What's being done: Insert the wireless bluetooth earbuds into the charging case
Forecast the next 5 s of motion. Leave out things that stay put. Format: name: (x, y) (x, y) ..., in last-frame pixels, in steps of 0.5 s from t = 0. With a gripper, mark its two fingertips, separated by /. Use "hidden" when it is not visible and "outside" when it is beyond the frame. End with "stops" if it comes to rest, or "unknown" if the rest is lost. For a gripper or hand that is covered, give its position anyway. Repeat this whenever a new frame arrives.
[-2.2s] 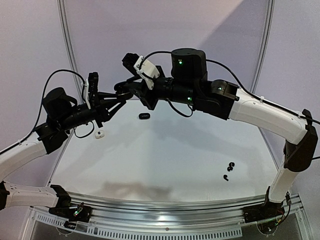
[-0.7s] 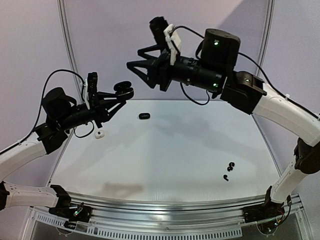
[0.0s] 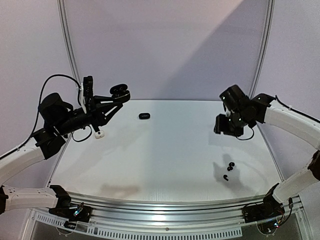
robot's right gripper: (214, 130)/(226, 132) (219, 167)/(230, 168) (217, 175)/(228, 176) (216, 176)/(226, 177) (217, 177)/(226, 178) (218, 177)/(226, 177) (217, 179)/(225, 177) (218, 178)/(224, 175) (219, 178)/(225, 175) (218, 178)/(223, 176) (219, 179)/(222, 178)

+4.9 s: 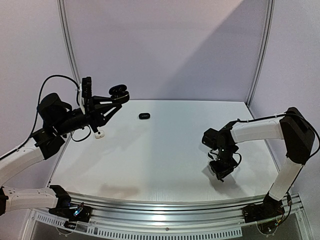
glossy black charging case with gold rim: (119, 94) (120, 95) (119, 94) (116, 88) (116, 82) (117, 83) stops
black earbud with stem: (221, 179) (221, 180) (212, 164) (174, 100) (129, 64) (114, 75) (111, 78) (111, 82) (112, 83) hidden hidden
robot's left gripper: (119, 100)/(120, 104) (120, 101)/(121, 105) (119, 99)/(121, 103) (115, 94)/(118, 97) (116, 88)/(120, 91) (119, 89)/(123, 92) stops
robot's right gripper: (219, 179)/(223, 177) (220, 180)/(223, 179) (213, 167)/(216, 167) (172, 89)/(175, 90) (123, 61)/(127, 61) (108, 76)/(112, 75) (110, 76)/(114, 75) (110, 79)/(114, 77) (111, 80)/(115, 79) (112, 83)/(116, 81) (112, 85)/(116, 83)

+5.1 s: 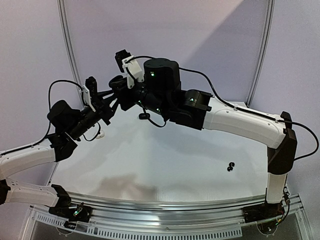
glossy black charging case with gold rim: (118, 85) (119, 86) (120, 88) (121, 91) (121, 92) (122, 98) (127, 113) (127, 116) (117, 120) (104, 135) (101, 143)
robot's left gripper: (119, 90)/(123, 94) (120, 92)/(123, 95) (121, 94)/(124, 97) (122, 97)/(125, 100) (122, 98)/(125, 101) (123, 99)/(126, 102) (122, 106)/(125, 112) (122, 110)/(124, 116) (114, 124)/(116, 126) (101, 140)/(103, 137) (98, 148)/(100, 144)
robot's right gripper: (113, 85)/(116, 83) (112, 87)/(118, 84) (112, 89)/(119, 85) (112, 91)/(119, 86) (110, 92)/(120, 86) (110, 92)/(122, 84) (110, 81)/(124, 71) (119, 82)/(134, 72) (147, 86)/(162, 81) (166, 90)/(182, 88) (164, 87)/(181, 84)

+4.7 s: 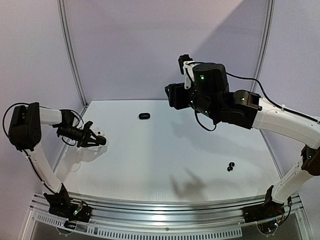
oblong black charging case: (145, 116) (145, 116) (145, 116) (145, 116) (145, 116) (145, 116) (146, 117) (149, 120) (149, 120) stops
robot's left gripper: (99, 144)/(100, 141) (97, 150)/(101, 144) (85, 141)/(96, 133) (118, 89)/(125, 96) (131, 96)/(139, 99) (141, 112)/(149, 111) (145, 115)/(153, 116) (147, 116)/(154, 121) (149, 117)/(153, 120) (148, 120)/(152, 125) (148, 121)/(151, 125)
robot's right gripper: (166, 89)/(182, 87) (163, 87)/(180, 84) (162, 86)/(179, 83) (160, 92)/(182, 88) (156, 103)/(177, 99) (157, 106)/(178, 101) (157, 102)/(178, 97) (158, 104)/(179, 99) stops

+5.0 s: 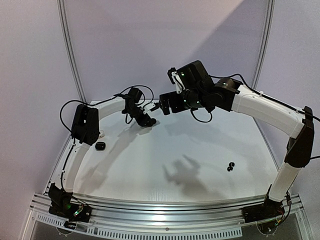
oblong black charging case: (151, 122) (144, 83) (144, 94) (144, 96) (144, 98) (143, 91) (138, 84) (132, 88) (130, 93) stops
robot's left gripper: (148, 121)/(151, 125) (142, 81)/(144, 88) (143, 88)/(142, 99) (146, 90)/(144, 102) (145, 91)/(144, 103) (138, 78)/(139, 106) (129, 98)/(124, 109) (130, 94)/(126, 103) (130, 94)/(128, 98) stops
robot's right gripper: (160, 105)/(181, 99) (177, 88)/(197, 87) (160, 86)/(177, 84) (146, 96)/(156, 94) (145, 98)/(148, 98) (147, 97)/(150, 96) (142, 86)/(144, 83) (133, 91)/(135, 87) (132, 95)/(134, 91) (131, 93)/(133, 88) (130, 94)/(135, 86)

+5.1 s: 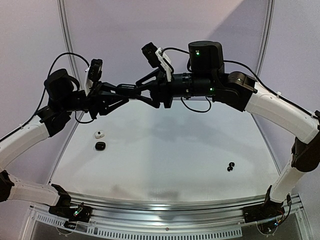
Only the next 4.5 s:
oblong black charging case: (128, 91) (129, 95) (131, 98) (131, 99) (131, 99) (130, 100) (128, 99) stops
robot's left gripper: (129, 94)/(128, 98) (130, 98)/(130, 104) (132, 101)/(131, 108) (131, 103)/(130, 109) (131, 103)/(130, 108) (130, 103)/(130, 108) (128, 102)/(127, 107) (126, 102)/(126, 106) stops
robot's right gripper: (131, 94)/(137, 85) (132, 95)/(139, 86) (132, 94)/(139, 86) (130, 94)/(137, 86) (133, 81)/(140, 76) (186, 83)/(199, 85) (233, 149)/(240, 149) (231, 156)/(236, 156) (232, 161)/(235, 161) (232, 162)/(235, 162)

